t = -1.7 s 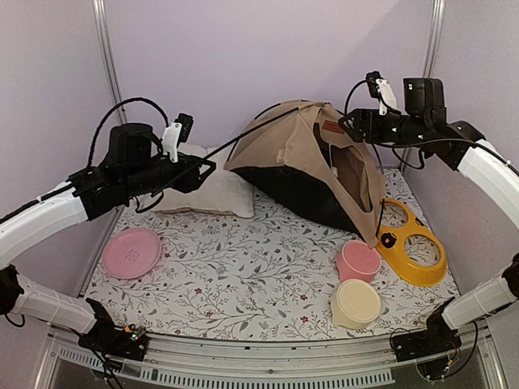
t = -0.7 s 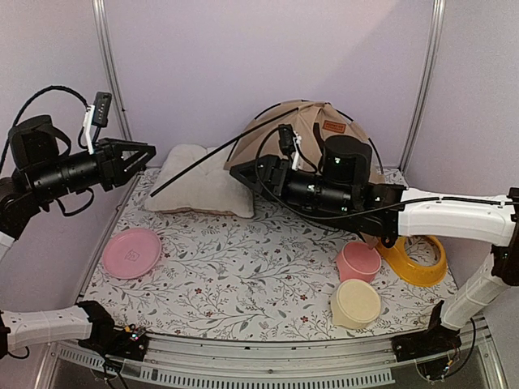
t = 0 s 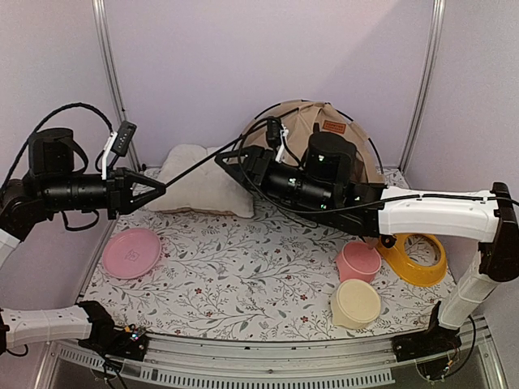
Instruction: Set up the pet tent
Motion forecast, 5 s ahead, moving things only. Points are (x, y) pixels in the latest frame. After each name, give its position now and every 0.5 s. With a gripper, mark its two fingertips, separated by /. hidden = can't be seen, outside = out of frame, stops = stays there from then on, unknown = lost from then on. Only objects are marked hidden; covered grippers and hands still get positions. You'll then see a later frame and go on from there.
beige pet tent: (313, 168) (319, 167) (326, 165) (331, 165) (329, 165) (325, 163) (318, 162) (314, 161) (313, 161) (312, 162) (312, 157)
robot's left gripper: (165, 189)/(166, 190) (184, 203)/(184, 204) (215, 210)/(216, 210) (220, 209)/(220, 209) (197, 187)/(205, 193) (176, 161)/(189, 161) (255, 180)/(269, 187) (288, 153)/(305, 159) (297, 147)/(310, 150) (298, 158)/(298, 158) (282, 197)/(282, 197)
robot's right gripper: (216, 158)/(226, 169) (217, 160)/(226, 169) (219, 188)/(227, 196) (225, 189)/(227, 190) (226, 194)/(228, 195) (220, 178)/(222, 179) (219, 179)/(221, 180) (220, 174)/(221, 175) (221, 170)/(222, 172) (227, 174)/(229, 175) (262, 167)/(263, 168)

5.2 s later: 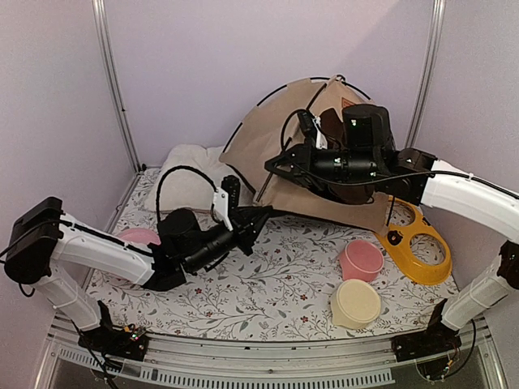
beige pet tent: (313, 156) (314, 158) (315, 160) (316, 161) (316, 162) (316, 163) (316, 164) (315, 165) (314, 167) stops
robot's left gripper: (272, 210)/(272, 210) (266, 221)/(267, 221) (271, 227)/(271, 227) (272, 226)/(272, 226) (273, 227)/(273, 227) (272, 228)/(272, 228) (271, 229)/(271, 229) (271, 232)/(271, 232) (269, 232)/(269, 232) stops
robot's right gripper: (268, 164)/(270, 165) (272, 168)/(274, 168) (274, 171)/(275, 172) (275, 171)/(276, 172) (276, 172)/(277, 173) (275, 175)/(277, 176) (275, 176)/(276, 177) (273, 181)/(275, 181) (272, 186)/(273, 186) (266, 194)/(268, 194) (262, 195)/(264, 196)

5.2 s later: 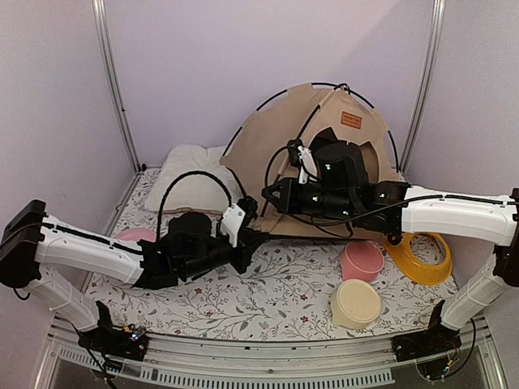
beige pet tent: (311, 168) (309, 166) (310, 166) (311, 167) (307, 168) (305, 173) (305, 173) (305, 173) (304, 174) (302, 183) (302, 183)
robot's left gripper: (267, 234)/(267, 234) (261, 231)/(261, 231) (264, 232)/(264, 232) (264, 231)/(264, 231) (256, 240)/(262, 247) (237, 229)/(241, 233) (247, 250)/(250, 254) (257, 247)/(257, 247) (256, 244)/(256, 244) (248, 218)/(248, 218) (231, 198)/(243, 202)
robot's right gripper: (262, 195)/(264, 195) (258, 197)/(259, 197) (260, 192)/(262, 192) (260, 190)/(261, 191) (257, 202)/(258, 202) (257, 219)/(259, 219) (256, 216)/(258, 216) (257, 220)/(259, 220) (255, 221)/(257, 221) (246, 231)/(265, 229) (271, 194)/(297, 192)

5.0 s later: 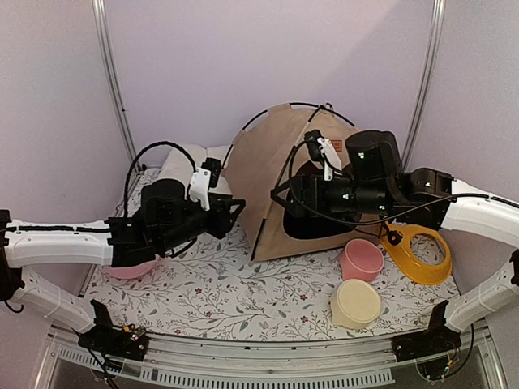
beige pet tent: (302, 183) (302, 183) (302, 183) (302, 183) (301, 184) (298, 186) (293, 187) (300, 158) (288, 167) (295, 177) (295, 177)
white and tan cushion: (203, 183) (203, 183) (203, 183) (203, 183) (199, 181) (194, 179) (187, 176) (177, 172) (148, 171) (144, 171) (163, 175)
pink bowl: (361, 260) (361, 260) (361, 260) (361, 260) (361, 260) (361, 260) (361, 260) (354, 271) stops
cream bowl: (355, 304) (355, 304) (355, 304) (355, 304) (355, 304) (355, 304) (355, 304) (354, 318) stops
robot's left gripper: (231, 198)/(243, 202) (166, 178)/(185, 172) (139, 193)/(160, 179) (145, 204)/(161, 189) (156, 197)/(159, 194) (144, 168)/(144, 168) (145, 154)/(145, 154) (136, 135)/(136, 135) (118, 117)/(118, 117) (130, 111)/(130, 111) (140, 106)/(140, 106)
robot's right gripper: (271, 194)/(297, 192) (308, 176)/(336, 178) (333, 175)/(361, 180) (359, 173)/(386, 181) (368, 176)/(395, 185) (375, 175)/(397, 184) (361, 184)/(372, 185) (353, 194)/(354, 194) (348, 179)/(350, 179) (348, 175)/(359, 173) (349, 165)/(375, 165)

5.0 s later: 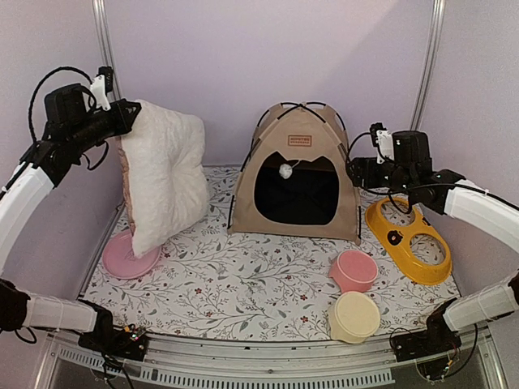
white and tan cushion: (163, 173) (171, 194) (175, 217) (194, 211) (214, 206) (244, 237) (257, 275) (252, 285) (251, 291) (250, 296) (250, 297)
robot's left gripper: (140, 107)/(140, 107) (139, 114)/(139, 114) (149, 139)/(149, 139) (187, 155)/(187, 155) (198, 135)/(198, 135) (252, 208)/(252, 208) (236, 325)/(236, 325) (224, 346)/(222, 352) (212, 314)/(213, 334) (197, 297)/(190, 320) (185, 291)/(200, 303)
robot's right gripper: (348, 167)/(374, 166) (347, 164)/(372, 165) (337, 171)/(361, 172) (328, 159)/(353, 160) (317, 150)/(342, 150) (317, 153)/(341, 153) (293, 228)/(317, 218) (293, 256)/(320, 245) (283, 278)/(308, 269) (278, 278)/(308, 270) (277, 268)/(307, 261)

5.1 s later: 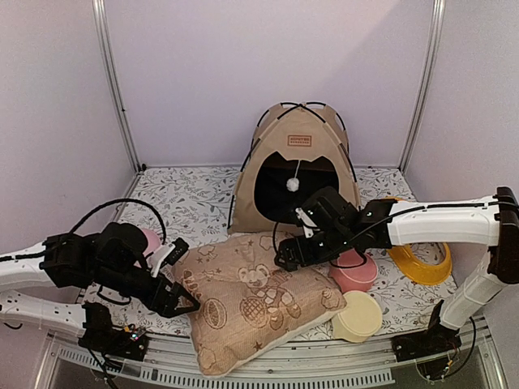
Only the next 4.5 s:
white and tan cushion: (251, 297) (251, 297) (258, 291) (276, 275) (282, 276) (283, 276) (288, 277) (288, 276) (287, 272) (286, 269)
robot's left gripper: (180, 296)/(199, 308) (176, 296)/(203, 302) (198, 288)/(208, 289) (244, 261)/(244, 261) (249, 262)/(249, 262) (255, 260)/(255, 260) (265, 265)/(265, 265) (267, 265)/(267, 265) (259, 251)/(269, 254) (216, 185)/(232, 184)
robot's right gripper: (277, 261)/(307, 254) (273, 246)/(303, 242) (275, 243)/(281, 242) (257, 227)/(260, 226) (250, 243)/(273, 238) (252, 250)/(273, 241) (254, 254)/(274, 246) (261, 251)/(262, 251) (264, 246)/(265, 246) (275, 238)/(276, 237)

